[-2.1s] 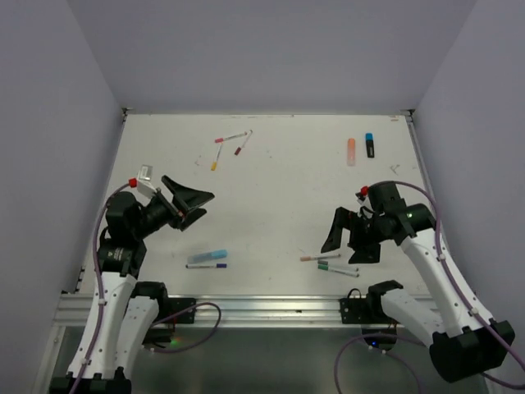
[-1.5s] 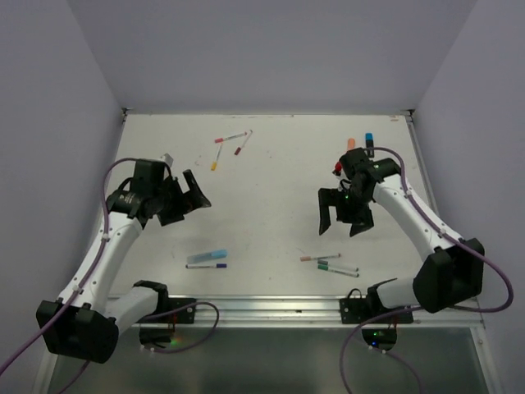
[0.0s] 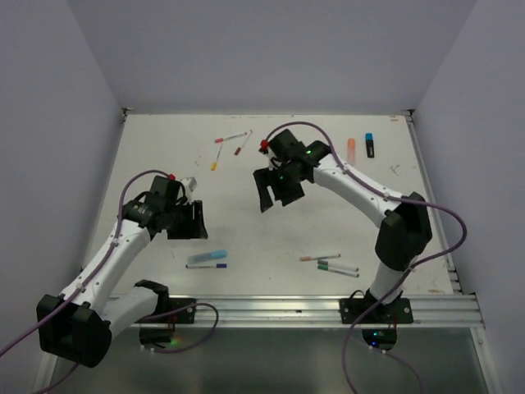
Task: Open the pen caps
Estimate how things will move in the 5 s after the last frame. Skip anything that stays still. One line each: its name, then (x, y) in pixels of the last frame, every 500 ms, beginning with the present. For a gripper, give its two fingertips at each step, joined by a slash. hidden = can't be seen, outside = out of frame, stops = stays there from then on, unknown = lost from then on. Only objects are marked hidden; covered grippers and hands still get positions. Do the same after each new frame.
light blue highlighter: (206, 257) (206, 257) (206, 257) (206, 257) (206, 257) (206, 255) (207, 244) (221, 217) (251, 181) (264, 196) (267, 191)
light blue highlighter cap: (220, 254) (220, 254) (220, 254) (220, 254) (220, 254) (220, 254) (219, 248) (230, 227) (255, 197) (264, 213) (266, 208)
robot's left gripper: (191, 236)/(207, 236) (198, 247)/(220, 249) (203, 237)/(225, 223) (208, 249)/(216, 230) (211, 260)/(217, 240) (214, 257)/(219, 239) (216, 254)/(220, 245) (226, 210)/(228, 206) (256, 200)/(259, 198) (264, 209)/(267, 209) (267, 205)/(270, 204)
robot's right gripper: (262, 210)/(281, 204) (273, 201)/(294, 196) (276, 204)/(297, 199) (278, 208)/(299, 202) (281, 210)/(302, 204) (283, 211)/(304, 204) (286, 210)/(307, 203) (286, 208)/(307, 201) (281, 176)/(299, 180) (267, 176)/(281, 181) (264, 187)/(271, 190)

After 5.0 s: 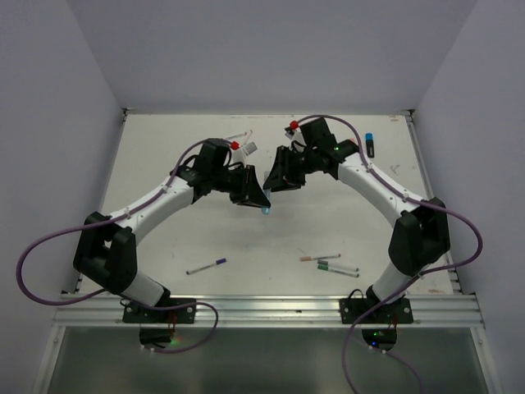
light blue highlighter: (267, 191) (267, 192) (268, 189) (264, 183) (263, 180) (273, 179) (297, 184) (313, 191) (314, 190) (310, 186) (305, 186)
light blue highlighter cap: (266, 208) (266, 209) (267, 205) (262, 202) (261, 199) (262, 194) (265, 189) (272, 184) (280, 181) (283, 181) (285, 182)
robot's left gripper: (267, 205)/(270, 204) (266, 207)/(269, 206) (268, 202)/(269, 201) (268, 198)/(267, 198) (268, 200)/(267, 200) (269, 214)/(268, 213) (272, 190)/(275, 189) (271, 182)/(274, 182) (284, 180)/(287, 180) stops
robot's right gripper: (264, 187)/(271, 189) (262, 192)/(265, 193) (262, 186)/(263, 187) (255, 179)/(256, 180) (257, 179)/(258, 180) (278, 136)/(278, 138) (292, 161)/(295, 163) (313, 192)/(316, 194) (309, 193)/(313, 194) (307, 186)/(312, 187) (302, 182)/(314, 186)

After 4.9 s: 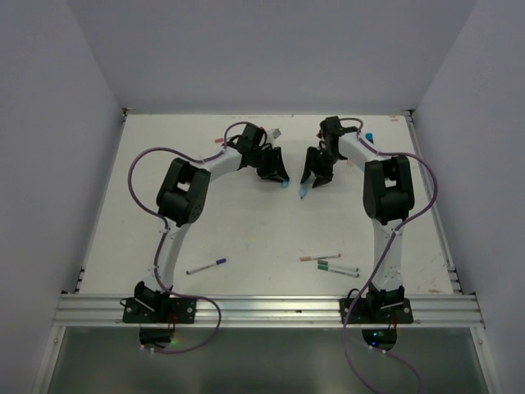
orange highlighter: (351, 153) (351, 153) (351, 153) (351, 153) (352, 153) (350, 153) (307, 161) (290, 170) (285, 177) (283, 178) (280, 186)
orange highlighter cap: hidden hidden (351, 144) (351, 144) hidden hidden (290, 151) (285, 158) (278, 167) (277, 167) (273, 172)
robot's left gripper: (282, 180)/(288, 179) (280, 178)/(287, 177) (276, 156)/(285, 156) (269, 170)/(278, 169) (268, 164)/(277, 164) (267, 166)/(275, 165) (271, 158)/(279, 156) (272, 160)/(280, 156) (275, 169)/(283, 163) (281, 165)/(283, 163) (277, 171)/(278, 169)
robot's right gripper: (303, 183)/(314, 186) (308, 177)/(323, 182) (341, 149)/(359, 155) (343, 152)/(359, 155) (347, 155)/(358, 157) (350, 157)/(355, 158) (307, 161)/(313, 161) (289, 185)/(295, 184) (283, 182)/(289, 181) (282, 183)/(287, 183) (278, 192)/(283, 191)

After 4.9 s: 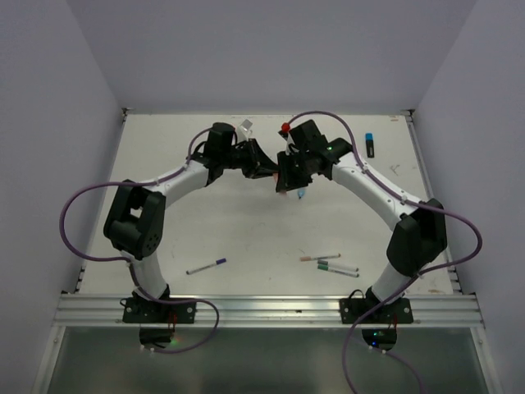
orange highlighter: (280, 183) (278, 208) (301, 202) (306, 195) (310, 187) (313, 183) stops
orange highlighter cap: (274, 172) (263, 165) (259, 153) (263, 163) (268, 173) (272, 178) (275, 176) stops
robot's left gripper: (277, 170)/(279, 168) (267, 164)/(268, 162) (262, 152)/(264, 151) (273, 176)/(276, 175) (272, 178)/(275, 177) (272, 179)/(278, 177) (269, 181)/(277, 179) (261, 182)/(269, 181) (263, 184)/(270, 183) (266, 180)/(273, 178) (269, 177)/(276, 175)
robot's right gripper: (278, 191)/(284, 190) (277, 214)/(283, 213) (299, 207)/(304, 207) (312, 191)/(317, 192) (312, 189)/(317, 190) (310, 187)/(315, 188) (309, 186)/(316, 188) (316, 168)/(333, 173) (360, 134)/(379, 143) (360, 145)/(379, 152) (363, 148)/(379, 154)

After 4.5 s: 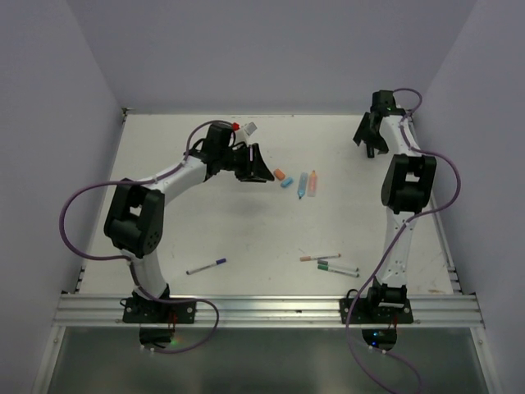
black highlighter with blue cap: (370, 145) (370, 145) (370, 145) (347, 157) (323, 169) (301, 180) (286, 184) (280, 185) stops
robot's left gripper: (267, 180)/(274, 178) (269, 177)/(276, 175) (270, 177)/(277, 174) (270, 177)/(277, 175) (264, 178)/(270, 175) (266, 174)/(272, 169) (272, 175)/(278, 169) (275, 174)/(279, 169) (278, 172)/(279, 170) stops
robot's right gripper: (360, 145)/(379, 152) (363, 148)/(379, 154) (363, 149)/(375, 153) (367, 151)/(371, 152) (327, 152)/(333, 153) (297, 191)/(302, 190) (283, 193)/(288, 192) (280, 193)/(285, 192) stops

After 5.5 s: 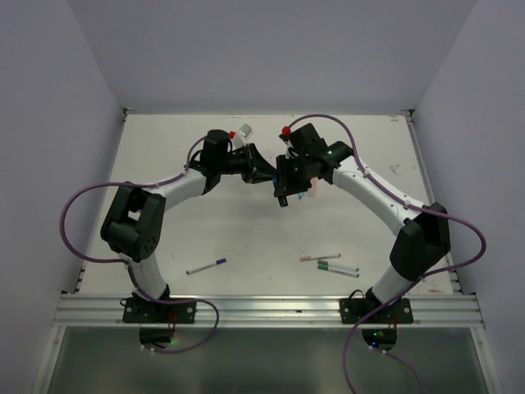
black highlighter with blue cap: (280, 190) (279, 189) (280, 190) (280, 191) (278, 191) (275, 191) (270, 191) (254, 169) (250, 170) (256, 178) (263, 177)
robot's left gripper: (279, 176)/(281, 174) (282, 180)/(283, 178) (281, 182)/(284, 178) (280, 180)/(282, 178) (280, 180)/(281, 178) (273, 177)/(275, 175) (268, 180)/(270, 178) (249, 160)/(250, 158) (248, 159)/(250, 157) (254, 166)/(256, 165) (263, 163)/(264, 161)
robot's right gripper: (277, 194)/(283, 193) (276, 193)/(283, 192) (277, 196)/(284, 195) (276, 197)/(283, 196) (276, 199)/(282, 199) (272, 199)/(278, 198) (271, 202)/(278, 201) (283, 234)/(283, 234) (290, 233)/(290, 233) (284, 209)/(294, 209) (262, 187)/(271, 189)

